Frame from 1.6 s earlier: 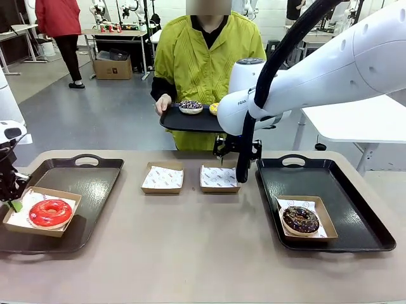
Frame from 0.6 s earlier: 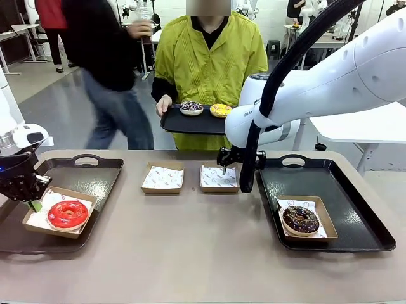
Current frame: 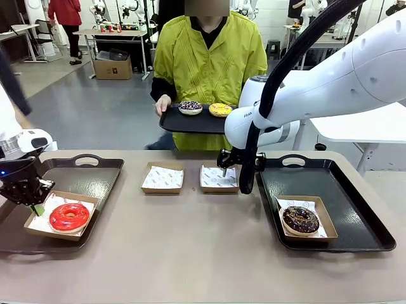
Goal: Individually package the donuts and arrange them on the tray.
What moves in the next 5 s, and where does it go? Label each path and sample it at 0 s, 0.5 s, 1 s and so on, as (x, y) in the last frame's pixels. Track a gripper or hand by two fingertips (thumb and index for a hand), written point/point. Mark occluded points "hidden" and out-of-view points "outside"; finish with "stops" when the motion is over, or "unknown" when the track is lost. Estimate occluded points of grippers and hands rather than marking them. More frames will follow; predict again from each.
paper-lined cardboard box: (220, 177) (219, 177) (218, 177) (218, 177) (217, 162) (217, 149) (216, 142) stops
yellow glazed donut: (220, 110) (220, 110) (220, 110) (220, 110) (221, 110) (220, 111) (220, 111) (218, 112) (216, 111) (217, 123) (217, 140)
hand on the left: (163, 111)/(160, 117) (163, 111)/(160, 117) (163, 111)/(160, 117) (163, 111)/(160, 117) (163, 111)/(160, 117) (177, 108)/(178, 111) (200, 102)/(207, 100) (214, 107)/(219, 111) (211, 112)/(218, 114) (211, 119)/(214, 125) (204, 114)/(198, 126)
robot's left gripper: (42, 213)/(38, 214) (46, 213)/(34, 213) (53, 211)/(25, 211) (54, 210)/(22, 211) (40, 196)/(11, 206) outside outside stops
robot's right gripper: (247, 179)/(226, 176) (242, 180)/(230, 178) (237, 177)/(235, 177) (237, 177)/(236, 177) (237, 164)/(237, 164) (237, 141)/(237, 141) (238, 137)/(238, 137) stops

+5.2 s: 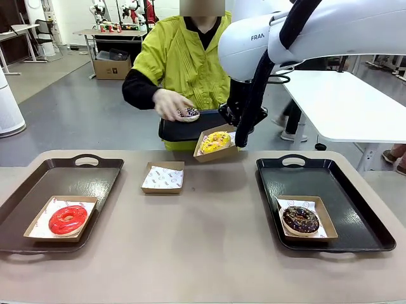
paper-lined cardboard box: (217, 143) (217, 143) (235, 141) (286, 150) (298, 157) (298, 158) (298, 157) (298, 157) (317, 158) (314, 167) (309, 169)
yellow glazed donut: (216, 143) (216, 143) (232, 143) (280, 153) (292, 160) (292, 160) (292, 160) (292, 160) (310, 160) (309, 169) (303, 171)
chocolate donut with pastel sprinkles: (188, 115) (180, 114) (175, 113) (177, 113) (184, 113) (190, 111) (193, 110) stops
small black serving tray: (204, 125) (195, 124) (190, 123) (192, 123) (199, 123) (205, 122) (207, 121) stops
hand on the left: (193, 106)/(187, 116) (161, 115)/(157, 121) (147, 118)/(143, 123) (148, 119)/(145, 123) (155, 118)/(152, 123) (162, 116)/(159, 121) (165, 114)/(162, 120) stops
hand on the right: outside outside (234, 118)/(238, 123) (236, 118)/(240, 124) (243, 119)/(246, 125) (249, 118)/(252, 124) (251, 117)/(254, 123) stops
robot's left gripper: outside outside outside (27, 125)/(11, 148) (81, 149)/(56, 160) (113, 169)/(88, 174) (117, 170)/(92, 173) (117, 169)/(92, 173) (138, 156)/(113, 156) (151, 158)/(128, 157) (153, 158)/(129, 157)
robot's right gripper: (240, 137)/(239, 137) (240, 137)/(239, 137) (255, 136)/(255, 136) (307, 145)/(307, 144) (321, 154)/(321, 154) (320, 155)/(320, 155) (320, 155)/(320, 155) (320, 155)/(320, 155) (339, 154)/(339, 154) (336, 163)/(336, 163) (329, 167)/(329, 167)

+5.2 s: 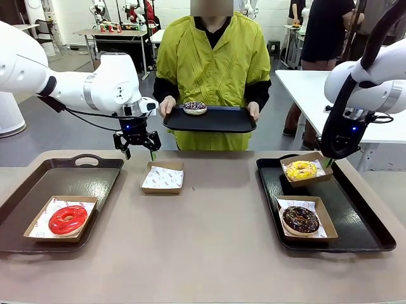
paper-lined cardboard box: (163, 178) (163, 178) (163, 178) (163, 178) (163, 178) (162, 178) (162, 175) (168, 158) (174, 141) (182, 144) (181, 144)
hand on the left: (167, 112)/(164, 118) (167, 112)/(164, 118) (167, 113)/(164, 118) (167, 113)/(164, 118) (166, 113)/(163, 118) (167, 113)/(163, 118) (170, 112)/(166, 117) (186, 103)/(182, 111) (201, 94)/(199, 105) (189, 112)/(207, 112) (190, 110)/(209, 110)
robot's left gripper: (153, 160)/(130, 159) (155, 168)/(131, 168) (156, 172)/(132, 172) (151, 176)/(139, 175) (146, 178)/(144, 178) (147, 177)/(145, 177) (146, 174)/(146, 174) (146, 148)/(146, 148) (155, 132)/(155, 132) (167, 139)/(166, 139) (165, 138)/(165, 138)
robot's right gripper: (327, 166)/(327, 166) (322, 167)/(321, 166) (321, 169)/(321, 169) (329, 171)/(313, 167) (334, 171)/(310, 165) (337, 170)/(311, 164) (339, 168)/(312, 161) (355, 161)/(338, 141) (396, 167)/(398, 140) (398, 178)/(405, 150) (398, 178)/(405, 149)

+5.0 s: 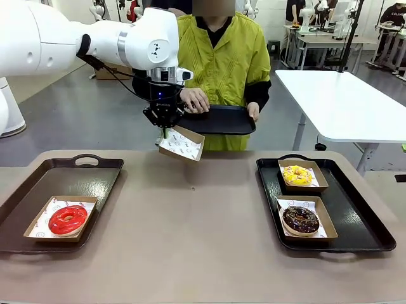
paper-lined cardboard box: (181, 144) (181, 144) (181, 144) (181, 146) (178, 145) (145, 134) (86, 130) (63, 145) (61, 152) (59, 153) (55, 158)
chocolate donut with pastel sprinkles: (194, 108) (199, 120) (184, 144) (185, 147) (181, 147) (148, 136) (92, 132) (69, 148) (67, 155) (64, 157) (60, 161)
small black serving tray: (209, 120) (208, 119) (210, 119) (209, 120) (205, 121) (198, 123) (197, 124) (209, 122) (238, 114) (263, 103) (280, 92)
hand on the left: (190, 110)/(209, 110) (189, 119)/(214, 124) (176, 141)/(202, 149) (175, 131)/(190, 138) (172, 112)/(169, 118) (159, 117)/(155, 121) (156, 119)/(152, 123) (167, 120)/(164, 126) (205, 116)/(204, 123) (247, 108)/(248, 115) (284, 100)/(285, 106)
hand on the right: (251, 116)/(255, 122) (251, 115)/(254, 121) (252, 115)/(256, 120) (251, 116)/(255, 121) (248, 118)/(251, 124) (241, 120)/(245, 125) (239, 120)/(242, 126) (245, 115)/(250, 120) (260, 101)/(268, 105) (268, 90)/(277, 91) (270, 80)/(280, 80)
robot's left gripper: (165, 138)/(165, 138) (165, 138)/(165, 138) (165, 138)/(165, 138) (165, 138)/(165, 138) (165, 138)/(165, 138) (133, 126)/(133, 126) (61, 115)/(61, 115) (42, 140)/(41, 140) (44, 144)/(43, 144) (43, 144)/(43, 144) (37, 152)/(37, 152)

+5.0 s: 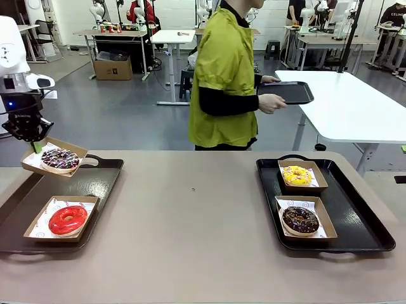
paper-lined cardboard box: (55, 158) (59, 168) (60, 172) (60, 173) (58, 177) stops
chocolate donut with pastel sprinkles: (60, 161) (64, 170) (65, 174) (64, 175) (62, 177) stops
small black serving tray: (280, 92) (311, 97) (332, 103) (335, 111) (336, 113) stops
hand on the left: (284, 100)/(285, 106) (325, 107)/(326, 111) (348, 110)/(352, 114) (350, 120)/(356, 128) stops
hand on the right: (270, 80)/(280, 80) (292, 84)/(299, 83) outside (313, 96)/(320, 98) (313, 99)/(321, 99) stops
robot's left gripper: (37, 152)/(37, 152) (42, 161)/(42, 161) (43, 166)/(43, 166) (53, 164)/(33, 164) (55, 164)/(33, 164) (55, 159)/(31, 160) (18, 135)/outside outside outside stops

